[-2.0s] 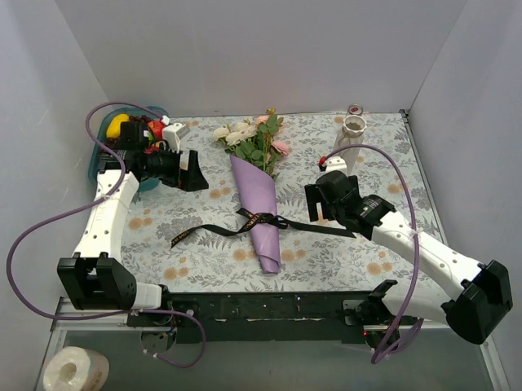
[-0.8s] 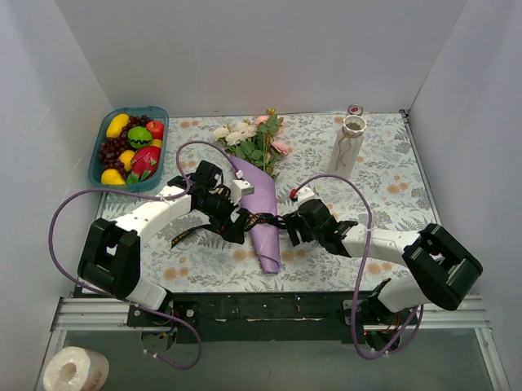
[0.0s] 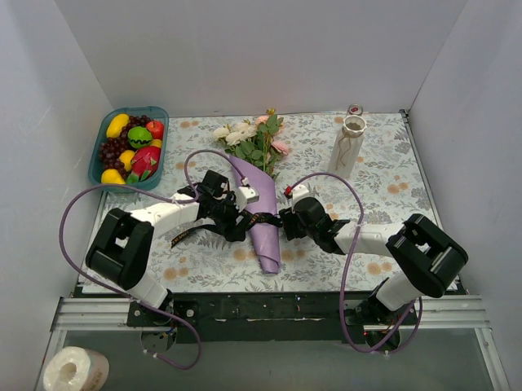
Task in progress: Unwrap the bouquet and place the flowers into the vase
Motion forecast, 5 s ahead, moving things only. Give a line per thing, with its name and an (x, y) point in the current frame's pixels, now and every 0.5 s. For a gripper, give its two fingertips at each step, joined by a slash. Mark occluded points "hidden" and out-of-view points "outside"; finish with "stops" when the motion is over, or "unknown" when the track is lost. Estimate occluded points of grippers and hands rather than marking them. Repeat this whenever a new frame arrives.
black printed ribbon: (261, 225) (261, 224) (261, 219) (256, 217) (254, 219) (250, 220) stops
purple and pink wrapping paper: (259, 208) (259, 208) (259, 208) (259, 208) (259, 208) (259, 208) (259, 208) (259, 208) (259, 208) (256, 207) (248, 209)
robot's left gripper: (236, 224)/(245, 239) (241, 224)/(242, 225) (236, 202)/(237, 202) (178, 178)/(179, 178) (145, 180)/(172, 189) (198, 166)/(218, 179) (221, 166)/(238, 171) (228, 154)/(244, 158) (238, 156)/(240, 157) (240, 147)/(241, 147) (249, 125)/(260, 128)
robot's right gripper: (285, 227)/(300, 219) (291, 223)/(292, 223) (305, 221)/(305, 221) (340, 196)/(340, 196) (368, 193)/(398, 202) (320, 195)/(350, 191) (315, 201)/(343, 194) (310, 209)/(336, 201) (311, 208)/(333, 201) (312, 208)/(331, 203) (309, 211)/(334, 204)

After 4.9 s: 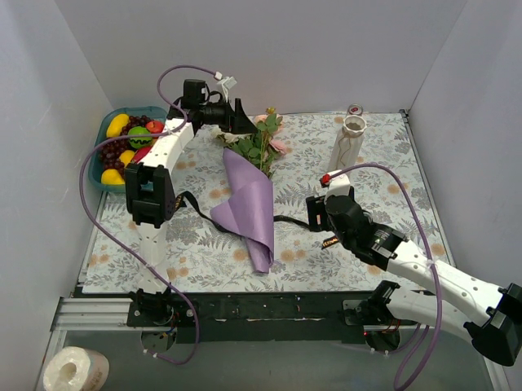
purple and pink wrapping paper: (248, 209) (248, 209) (248, 209) (248, 209) (248, 209) (249, 209) (249, 209) (256, 211) (264, 212) (268, 211) (270, 212)
robot's left gripper: (248, 128)/(258, 130) (226, 164)/(240, 168) (224, 199)/(235, 205) (224, 196)/(235, 203) (233, 188)/(240, 193) (219, 184)/(227, 189) (222, 206)/(228, 209) (230, 200)/(230, 200) (282, 173)/(286, 181) (279, 168)/(290, 178) (280, 183)/(293, 196)
robot's right gripper: (309, 211)/(334, 204) (311, 210)/(337, 203) (312, 210)/(337, 203) (312, 210)/(337, 203) (313, 205)/(338, 198) (316, 202)/(342, 196) (317, 202)/(340, 196) (317, 202)/(337, 197) (321, 198)/(345, 193) (333, 190)/(362, 185) (332, 194)/(361, 188)

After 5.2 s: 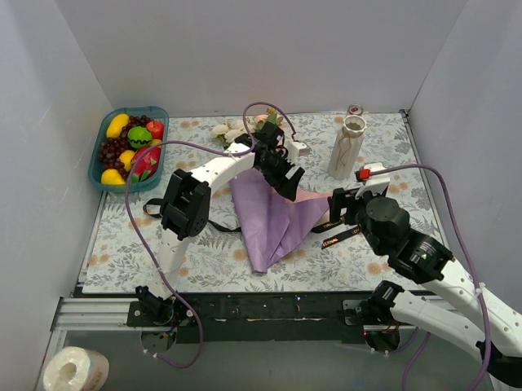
robot's left gripper: (282, 187)/(294, 199) (281, 188)/(290, 196) (281, 194)/(288, 199) (282, 175)/(299, 187) (206, 136)/(232, 141) (203, 144)/(229, 150) (201, 145)/(227, 150) (201, 149)/(227, 155) (198, 138)/(224, 143) (192, 130)/(220, 135) (171, 116)/(202, 120)
robot's right gripper: (329, 197)/(356, 191) (312, 197)/(338, 190) (307, 196)/(332, 189) (298, 204)/(323, 196) (273, 207)/(294, 202) (280, 208)/(296, 206) (277, 207)/(285, 206) (280, 200)/(280, 200) (263, 194)/(263, 194) (228, 214)/(228, 214) (191, 248)/(197, 237)

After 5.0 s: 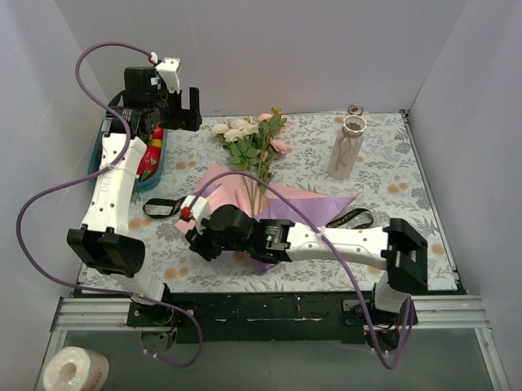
robot's left gripper: (171, 116)/(202, 120) (150, 109)/(184, 111) (118, 115)/(150, 111) (133, 116)/(162, 113) (134, 116)/(162, 115) (134, 116)/(162, 114) (131, 116)/(161, 114) (126, 113)/(157, 111) (130, 103)/(161, 104) (268, 121)/(281, 137) (292, 173)/(290, 197)
robot's right gripper: (190, 248)/(196, 237) (156, 257)/(169, 232) (218, 198)/(234, 175) (289, 183)/(298, 179) (286, 200)/(288, 200) (256, 216)/(256, 216) (219, 224)/(219, 224) (195, 253)/(195, 253) (199, 230)/(206, 221) (280, 202)/(288, 194) (313, 207)/(324, 195)

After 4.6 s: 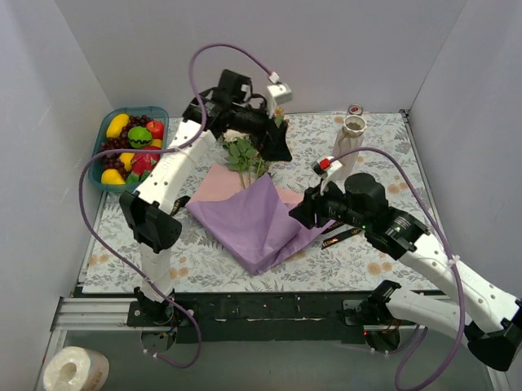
robot's left gripper: (282, 139)/(293, 158) (292, 180)/(288, 204) (293, 198)/(284, 218) (284, 204)/(279, 214) (280, 205)/(279, 206) (264, 185)/(264, 186) (249, 169)/(252, 184) (244, 189)/(248, 200) (247, 181)/(252, 193) (247, 188)/(248, 189) (243, 179)/(245, 185)
robot's right gripper: (288, 211)/(297, 204) (312, 207)/(323, 195) (314, 209)/(323, 197) (316, 208)/(325, 197) (317, 208)/(326, 198) (316, 207)/(325, 197) (313, 207)/(321, 196) (307, 206)/(314, 196) (304, 209)/(311, 199) (307, 207)/(313, 198) (308, 206)/(314, 199)

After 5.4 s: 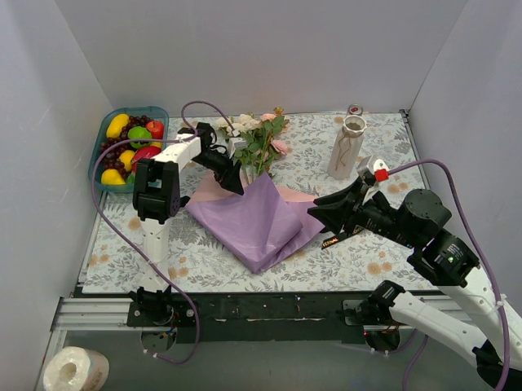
purple and pink wrapping paper: (257, 215) (257, 215) (257, 217) (246, 211) (233, 212) (220, 220) (218, 221) (218, 221) (220, 222) (227, 222) (231, 220)
robot's left gripper: (238, 185)/(244, 193) (240, 189)/(244, 196) (241, 195)/(242, 197) (241, 192)/(241, 192) (219, 196)/(219, 197) (216, 190)/(216, 192) (216, 190)/(216, 191) (216, 191)/(216, 192) (215, 165)/(218, 194) (192, 124)/(209, 141) (196, 157)/(210, 174)
robot's right gripper: (306, 208)/(312, 200) (304, 209)/(309, 202) (302, 209)/(308, 202) (302, 207)/(307, 200) (295, 202)/(302, 195) (275, 198)/(290, 181) (254, 195)/(261, 177) (246, 189)/(247, 183) (245, 184)/(245, 184) (247, 225)/(247, 225) (244, 293)/(244, 293)

